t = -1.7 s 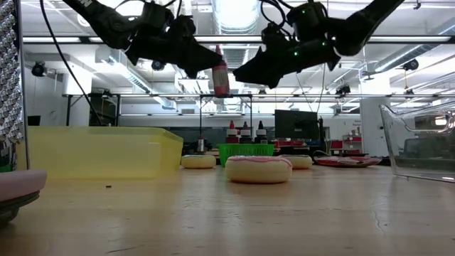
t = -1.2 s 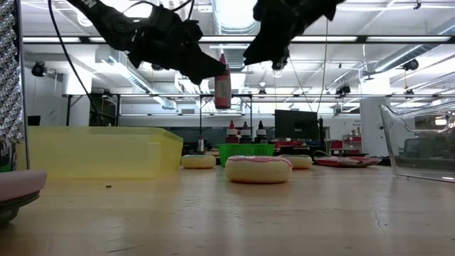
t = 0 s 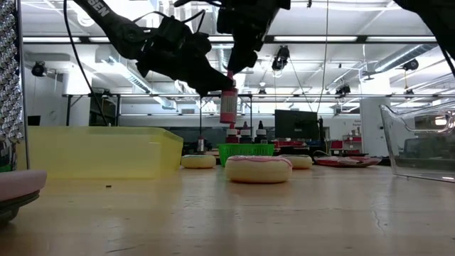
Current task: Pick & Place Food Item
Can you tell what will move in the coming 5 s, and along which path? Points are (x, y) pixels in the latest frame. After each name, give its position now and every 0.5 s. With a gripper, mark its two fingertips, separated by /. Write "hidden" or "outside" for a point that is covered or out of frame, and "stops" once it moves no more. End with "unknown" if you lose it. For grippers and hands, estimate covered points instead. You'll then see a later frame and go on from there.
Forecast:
red squeeze bottle: (229, 100) (229, 101) (229, 101) (230, 101) (229, 102) (222, 116) (213, 134) (205, 151) (204, 162) stops
robot's left gripper: (233, 87)/(232, 84) (234, 86)/(232, 84) (234, 87)/(232, 84) (234, 86)/(232, 84) (234, 87)/(232, 84) (234, 86)/(233, 84) (233, 76)/(228, 68) (213, 72)/(207, 66) (198, 47)/(192, 41) (197, 46)/(192, 39) (195, 44)/(191, 38)
robot's right gripper: (231, 69)/(230, 76) (232, 75)/(232, 80) (232, 76)/(231, 78) (231, 76)/(231, 76) (231, 79)/(231, 79) (231, 79)/(231, 79) (232, 83)/(232, 83) (234, 90)/(234, 90) (232, 111)/(231, 112) (227, 128)/(227, 134) (220, 138)/(223, 144)

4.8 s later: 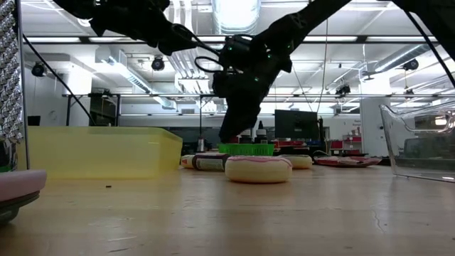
red squeeze bottle: (203, 162) (203, 162) (202, 162) (202, 162) (203, 161) (223, 109) (232, 56) (230, 40) (229, 26) stops
robot's left gripper: (197, 46)/(192, 39) (180, 31)/(176, 25) (174, 36)/(170, 30) (174, 36)/(170, 30) (173, 38)/(170, 32) (175, 34)/(171, 27) (190, 23)/(185, 13) (214, 26)/(209, 14) (223, 26)/(219, 14) (235, 19)/(231, 7) (235, 18)/(232, 7)
robot's right gripper: (221, 136)/(223, 142) (220, 146)/(224, 151) (215, 149)/(219, 155) (213, 169)/(217, 172) (218, 163)/(220, 165) (229, 118)/(231, 120) (234, 55)/(236, 60) (227, 46)/(229, 50) (226, 33)/(228, 38) stops

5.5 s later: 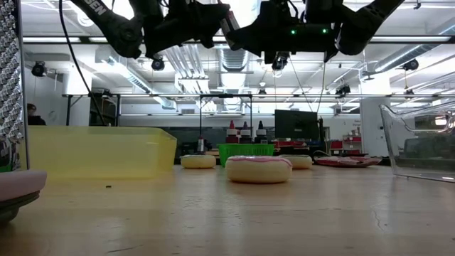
red squeeze bottle: (230, 28) (230, 28) (231, 32) (231, 50) (235, 57) (240, 66) (244, 75) (246, 71) (199, 48) (210, 45) (245, 67)
robot's left gripper: (233, 12)/(231, 7) (233, 11)/(231, 7) (233, 15)/(231, 10) (235, 34)/(234, 30) (238, 52)/(240, 49) (254, 77)/(258, 75) (249, 89)/(254, 88) (250, 61)/(252, 59) (206, 36)/(207, 35) (215, 32)/(215, 28) (251, 58)/(254, 55)
robot's right gripper: (226, 34)/(228, 38) (226, 34)/(228, 39) (224, 45)/(228, 54) (231, 73)/(236, 79) (255, 83)/(260, 87) (277, 67)/(280, 74) (277, 65)/(280, 71) stops

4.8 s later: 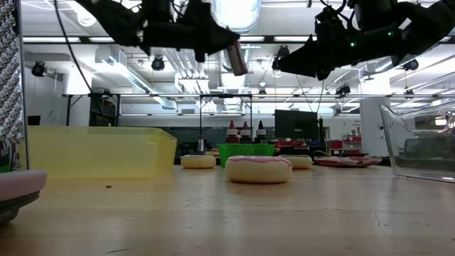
red squeeze bottle: (235, 54) (259, 85) (256, 100) (256, 100) (256, 101) (255, 103) (250, 101) (245, 99) stops
robot's left gripper: (240, 42)/(242, 38) (259, 73)/(264, 71) (257, 88)/(262, 86) (253, 100)/(259, 99) (256, 93)/(261, 91) (254, 99)/(259, 98) (253, 86)/(258, 85) (248, 88)/(254, 88) stops
robot's right gripper: (277, 64)/(279, 70) (277, 65)/(279, 70) (277, 65)/(279, 70) (277, 65)/(279, 70) (277, 64)/(279, 69) (277, 64)/(279, 69) (277, 64)/(279, 69) (273, 59)/(278, 64) (252, 62)/(255, 65) (244, 70)/(246, 73) (242, 80)/(244, 83)

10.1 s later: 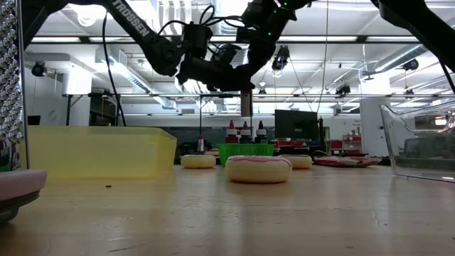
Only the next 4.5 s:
red squeeze bottle: (246, 97) (246, 97) (246, 98) (246, 98) (246, 99) (246, 99) (247, 107) (248, 118) (252, 129) (254, 138)
robot's left gripper: (249, 85)/(254, 85) (249, 85)/(254, 85) (250, 86)/(254, 85) (250, 86)/(254, 85) (250, 85)/(254, 85) (250, 86)/(254, 86) (249, 76)/(259, 75) (246, 67)/(255, 69) (222, 41)/(230, 41) (203, 34)/(210, 32)
robot's right gripper: (245, 80)/(245, 80) (246, 83)/(246, 83) (246, 83)/(246, 83) (246, 84)/(246, 84) (246, 84)/(246, 84) (246, 84)/(246, 84) (251, 95)/(251, 95) (249, 103)/(249, 103) (251, 109)/(251, 109) (251, 123)/(251, 124)

